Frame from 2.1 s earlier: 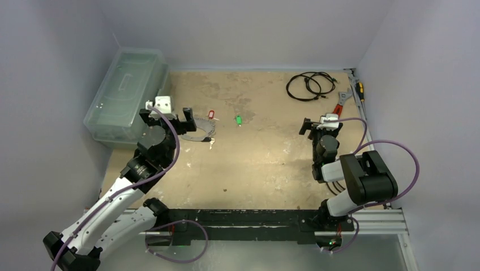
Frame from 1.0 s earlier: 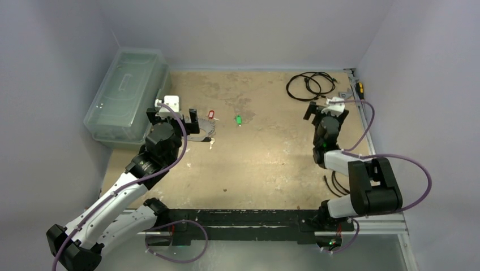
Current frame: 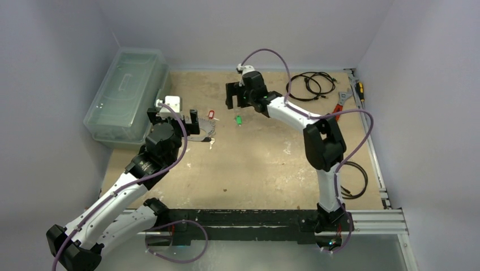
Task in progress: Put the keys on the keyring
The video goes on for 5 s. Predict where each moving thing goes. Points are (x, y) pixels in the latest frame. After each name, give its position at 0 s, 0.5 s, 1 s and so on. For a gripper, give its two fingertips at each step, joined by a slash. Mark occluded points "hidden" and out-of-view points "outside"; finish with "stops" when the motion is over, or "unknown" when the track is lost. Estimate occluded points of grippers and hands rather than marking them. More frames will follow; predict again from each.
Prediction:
large flat metal keyring with clips and black fob: (198, 130) (198, 130) (198, 130) (198, 130) (199, 133) (202, 131) (210, 132) (226, 124) (236, 120) (239, 129) (238, 132)
robot's left gripper: (167, 111)/(194, 112) (167, 111)/(194, 112) (167, 111)/(194, 112) (167, 111)/(194, 112) (167, 111)/(194, 112) (168, 111)/(195, 113) (168, 109)/(195, 113) (175, 109)/(201, 117) (193, 113)/(213, 129) (215, 124)/(223, 135) (221, 128)/(225, 134)
robot's right gripper: (226, 103)/(244, 99) (210, 116)/(221, 113) (209, 118)/(216, 117) (213, 123)/(215, 123) (214, 124)/(214, 124) (216, 117)/(216, 117) (219, 117)/(219, 117) (225, 111)/(225, 111) (236, 104)/(236, 104) (237, 111)/(237, 111) (236, 116)/(236, 116)

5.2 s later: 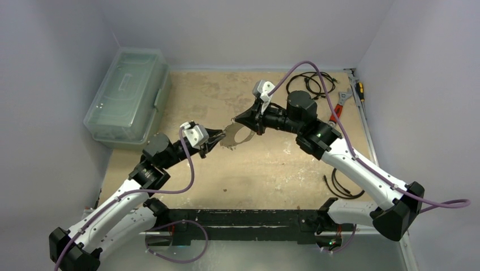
large flat metal keyring with clips and black fob: (238, 134) (238, 133) (236, 136) (237, 137) (227, 138) (229, 141) (231, 142) (231, 148) (233, 146) (229, 143) (229, 148)
robot's left gripper: (223, 130)/(225, 134) (224, 131)/(225, 132) (223, 129)/(224, 130) (223, 132)/(224, 132) (218, 130)/(218, 131) (223, 136)/(224, 137) (226, 139)/(227, 139) (229, 138)/(229, 138) (232, 133)/(232, 133) (231, 132)/(231, 132) (229, 138)/(230, 138)
robot's right gripper: (235, 118)/(235, 118) (235, 119)/(235, 119) (237, 119)/(237, 119) (235, 119)/(235, 119) (233, 120)/(233, 120) (233, 119)/(233, 119) (234, 118)/(234, 118) (233, 119)/(239, 112) (237, 121)/(250, 110) (235, 132)/(245, 128) (231, 142)/(238, 143)

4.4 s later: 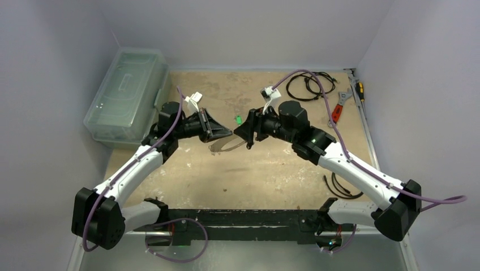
large flat metal keyring with clips and black fob: (229, 142) (229, 147) (231, 158) (229, 156) stops
robot's left gripper: (231, 132)/(231, 132) (230, 137)/(230, 136) (228, 146)/(228, 146) (227, 148)/(227, 147) (226, 148)/(226, 147) (226, 148)/(226, 147) (226, 148)/(226, 147) (225, 147)/(225, 146) (225, 147)/(225, 146) (225, 147)/(225, 146) (218, 147)/(223, 141)
robot's right gripper: (235, 130)/(245, 126) (231, 140)/(239, 141) (230, 138)/(236, 140) (231, 137)/(236, 138) (228, 142)/(233, 142) (227, 144)/(229, 144) stops

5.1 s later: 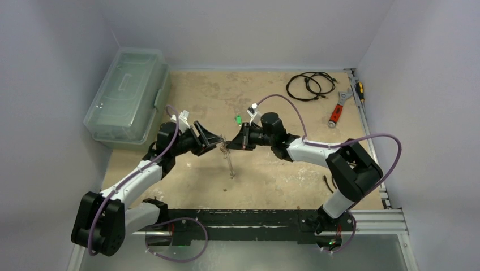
key with red tag: (223, 150) (221, 153) (222, 151) (223, 149) (217, 155) (214, 156) stops
robot's left gripper: (216, 145)/(222, 139) (206, 142)/(214, 138) (203, 135)/(211, 133) (209, 147)/(216, 146) (207, 145)/(216, 144) (189, 135)/(204, 134) (182, 131)/(199, 134) stops
robot's right gripper: (227, 147)/(227, 147) (226, 147)/(226, 147) (227, 144)/(227, 144) (224, 141)/(224, 141) (218, 140)/(218, 140) (213, 142)/(222, 140) (222, 142)/(230, 143) (222, 146)/(227, 146) (222, 145)/(228, 145) (216, 141)/(223, 140) (215, 147)/(222, 146)

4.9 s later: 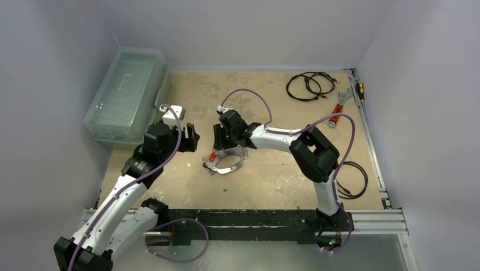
large flat metal keyring with clips and black fob: (227, 159) (227, 159) (226, 160) (225, 161) (222, 161) (221, 158) (223, 164) (225, 172) stops
key with red tag: (213, 156) (213, 156) (212, 157) (211, 158) (210, 161) (210, 164) (206, 168) (200, 169) stops
robot's left gripper: (182, 133)/(198, 136) (183, 133)/(198, 136) (183, 133)/(198, 136) (184, 133)/(199, 137) (187, 130)/(200, 135) (196, 130)/(208, 140) (209, 136)/(215, 154) (203, 136)/(212, 151) (192, 136)/(204, 149) (189, 137)/(201, 149) (188, 136)/(201, 149)
robot's right gripper: (215, 147)/(222, 145) (217, 147)/(221, 146) (218, 147)/(218, 147) (216, 149)/(216, 149) (215, 146)/(215, 146) (215, 144)/(215, 144) (220, 144)/(220, 144) (222, 146)/(225, 141) (208, 161)/(212, 155) (209, 167)/(213, 161) (208, 169)/(211, 164)

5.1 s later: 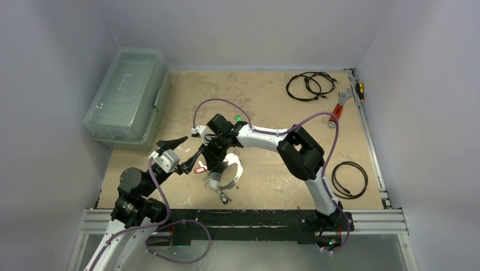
large flat metal keyring with clips and black fob: (224, 172) (225, 174) (226, 177) (224, 176) (214, 173) (217, 166) (220, 164) (223, 165) (227, 165) (226, 167) (222, 168)
key with red tag: (201, 168) (201, 169) (202, 171) (205, 175) (208, 172) (212, 169) (214, 166) stops
robot's left gripper: (188, 136)/(201, 149) (188, 136)/(201, 149) (190, 137)/(201, 149) (196, 141)/(205, 152) (205, 146)/(209, 159) (209, 147)/(211, 158) (215, 149)/(216, 158) (220, 150)/(219, 158) (221, 152)/(221, 159) (222, 155)/(222, 158) (221, 158)/(221, 160)
robot's right gripper: (208, 169)/(211, 165) (210, 167)/(210, 167) (211, 174)/(211, 174) (211, 170)/(211, 170) (211, 166)/(211, 166) (217, 158)/(217, 158) (223, 159)/(223, 159) stops

